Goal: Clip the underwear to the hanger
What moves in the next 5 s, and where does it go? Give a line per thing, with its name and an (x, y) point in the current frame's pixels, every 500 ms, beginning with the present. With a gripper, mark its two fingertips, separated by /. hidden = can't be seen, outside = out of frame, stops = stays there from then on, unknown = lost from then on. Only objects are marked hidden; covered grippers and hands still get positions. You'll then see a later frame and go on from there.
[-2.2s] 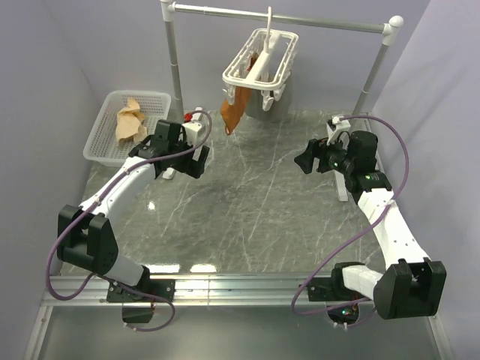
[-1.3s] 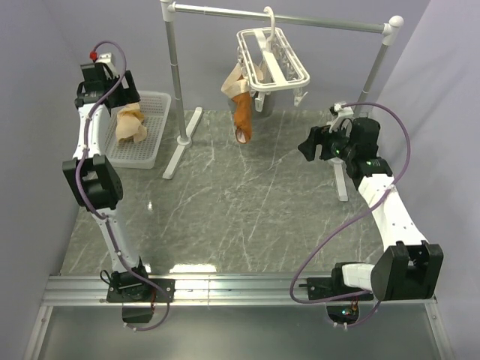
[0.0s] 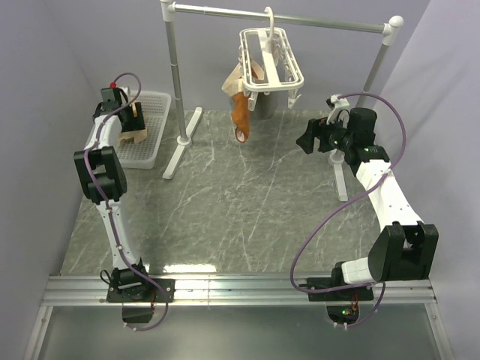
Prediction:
beige underwear: (131, 123) (132, 124) (137, 119) (158, 104) (216, 204) (234, 201) (233, 201) (233, 201) (233, 201) (236, 204) (241, 208)
white clip hanger: (271, 61) (267, 62) (262, 63) stops
grey underwear: (264, 92) (267, 92) (267, 94) (275, 93) stops
robot's left gripper: (123, 131)/(143, 129) (126, 135)/(142, 134) (133, 123)/(133, 123) (146, 107)/(146, 107) (205, 194)/(205, 194) (217, 195)/(218, 198) (184, 175)/(195, 185) (181, 186)/(195, 191) (189, 182)/(201, 182) (205, 185)/(205, 185) (201, 189)/(201, 189)
robot's right gripper: (297, 141)/(316, 136) (298, 140)/(316, 135) (296, 140)/(314, 135) (293, 143)/(309, 136) (293, 152)/(309, 144) (295, 160)/(307, 153) (256, 176)/(263, 168) (232, 178)/(237, 172) (229, 188)/(233, 184) (235, 186)/(235, 186) (272, 189)/(272, 189)

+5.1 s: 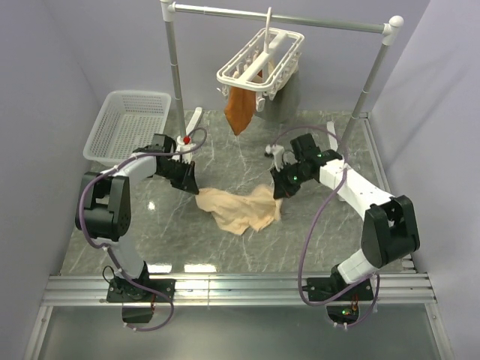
beige underwear: (241, 209) (244, 216) (245, 216) (246, 216) (249, 209) (253, 203) (251, 208) stops
robot's left gripper: (199, 193)/(199, 193) (197, 199)/(197, 199) (199, 200)/(199, 200) (200, 198)/(200, 198) (204, 172)/(204, 172) (197, 192)/(197, 192) (206, 193)/(206, 193) (203, 186)/(208, 190) (199, 138)/(210, 148) (210, 102)/(223, 113) (222, 99)/(234, 111)
robot's right gripper: (275, 197)/(275, 197) (279, 210)/(282, 207) (274, 196)/(282, 193) (276, 193)/(276, 193) (289, 169)/(289, 169) (302, 186)/(302, 186) (292, 186)/(292, 186) (290, 184)/(298, 179) (294, 149)/(305, 143) (291, 119)/(302, 112) (268, 109)/(276, 98)

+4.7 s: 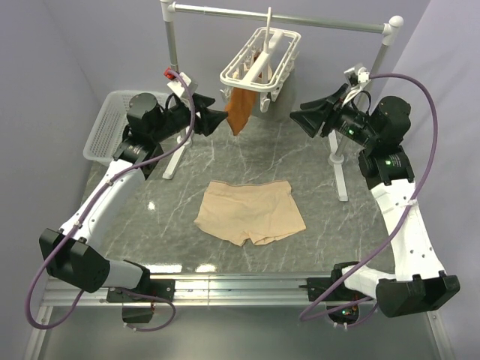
white clip hanger: (261, 61) (261, 61) (262, 59) (264, 56) (264, 53) (265, 55) (273, 56) (279, 57) (282, 58) (291, 58) (304, 58)
orange underwear: (241, 101) (242, 101) (241, 99) (245, 93) (248, 88) (245, 89) (256, 92) (255, 89) (260, 90) (266, 88) (285, 93)
grey underwear: (275, 94) (275, 94) (275, 91) (278, 86) (279, 82) (281, 84) (294, 85) (301, 86) (305, 86) (315, 86) (336, 90)
robot's left gripper: (215, 101)/(228, 113) (223, 96)/(235, 108) (229, 97)/(232, 100) (229, 99)/(232, 102) (228, 98)/(231, 101) (228, 101)/(231, 104) (230, 104)/(239, 114) (228, 99)/(237, 107) (227, 98)/(236, 105) (230, 97)/(242, 108) (242, 87)/(252, 98)
robot's right gripper: (290, 113)/(299, 105) (256, 106)/(264, 94) (233, 106)/(243, 95) (219, 103)/(231, 93) (219, 96)/(231, 87) (228, 89)/(228, 89) (230, 87)/(230, 87) (236, 87)/(236, 87) (238, 89)/(238, 89) (244, 87)/(244, 87) (249, 87)/(249, 87)

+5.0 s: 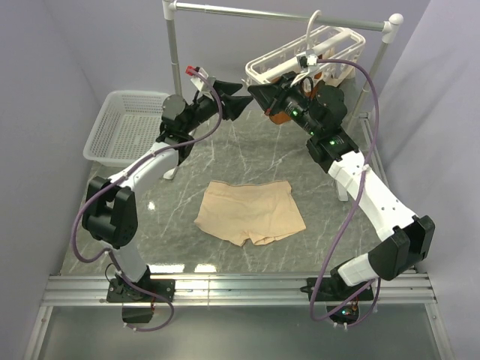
white clip hanger: (305, 58) (306, 58) (306, 58) (293, 50) (279, 50) (282, 61) (282, 61) (282, 59) (283, 56) (283, 50) (283, 47)
orange underwear: (287, 94) (283, 91) (285, 93) (274, 78) (263, 76) (262, 93) (263, 95) (261, 86) (267, 92) (259, 81) (269, 82)
grey underwear: (337, 91) (335, 91) (332, 90) (311, 77) (293, 76) (302, 89) (307, 90) (310, 88) (308, 84) (310, 74) (309, 76)
robot's left gripper: (243, 86)/(253, 97) (257, 84)/(263, 93) (258, 89)/(260, 92) (242, 90)/(244, 92) (234, 96)/(237, 99) (234, 92)/(237, 95) (233, 93)/(236, 95) (231, 93)/(235, 95) (233, 91)/(236, 93) (232, 93)/(236, 95) (233, 95)/(237, 98)
robot's right gripper: (249, 87)/(249, 87) (251, 88)/(251, 88) (260, 90)/(264, 88) (259, 90)/(263, 89) (263, 78)/(270, 77) (267, 90)/(275, 87) (259, 99)/(267, 94) (239, 92)/(249, 89) (228, 90)/(243, 87) (227, 88)/(242, 91) (225, 84)/(238, 90)

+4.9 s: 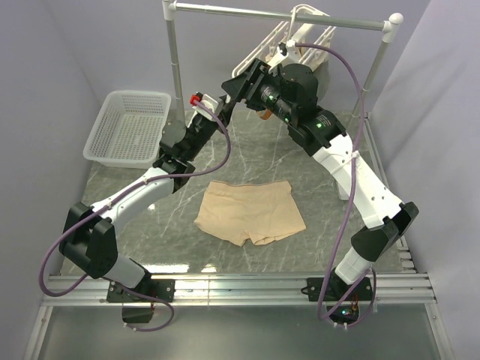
white clip hanger: (283, 48) (279, 43) (271, 40) (262, 38) (258, 38) (252, 38) (244, 38) stops
orange underwear: (269, 84) (269, 65) (259, 58) (248, 66) (244, 66) (237, 59) (226, 68) (229, 73) (231, 73) (229, 73) (227, 73)
grey underwear: (310, 77) (302, 65) (283, 59) (271, 59) (266, 58) (257, 57) (251, 60) stops
robot's left gripper: (233, 95)/(237, 98) (232, 95)/(235, 97) (232, 95)/(236, 97) (233, 95)/(237, 98) (228, 94)/(244, 108) (221, 95)/(236, 106) (229, 93)/(235, 97) (233, 90)/(236, 93) (230, 93)/(233, 95) (197, 108)/(211, 125) (209, 177)/(209, 195)
robot's right gripper: (224, 84)/(237, 89) (228, 85)/(241, 93) (227, 87)/(242, 96) (230, 88)/(237, 93) (230, 87)/(234, 89) (231, 91)/(234, 92) (227, 88)/(230, 87) (228, 84)/(234, 83) (228, 84)/(228, 84) (229, 83)/(230, 83) (231, 83)/(233, 83)

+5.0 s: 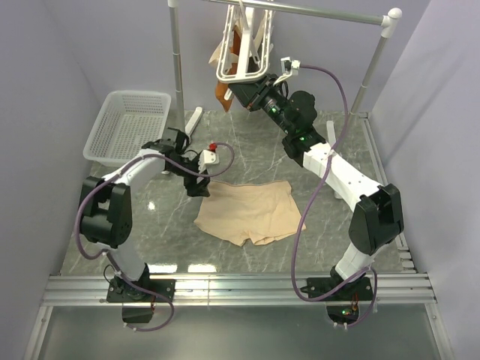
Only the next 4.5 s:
beige underwear: (250, 211) (250, 211) (249, 210) (248, 207) (244, 200) (241, 181) (239, 160) (238, 153) (238, 152) (238, 149)
grey underwear: (253, 61) (253, 61) (253, 62) (253, 63) (246, 66) (244, 67) stops
robot's left gripper: (209, 178)/(210, 195) (207, 186)/(227, 191) (207, 192)/(229, 193) (219, 186)/(221, 187) (219, 181)/(219, 181) (229, 147)/(229, 147) (232, 131)/(232, 131) (232, 125)/(232, 125) (232, 123)/(232, 123) (234, 119)/(234, 119)
robot's right gripper: (231, 83)/(233, 83) (233, 85)/(234, 85) (234, 84)/(236, 84) (234, 88)/(236, 88) (238, 91)/(239, 91) (239, 95)/(240, 95) stops

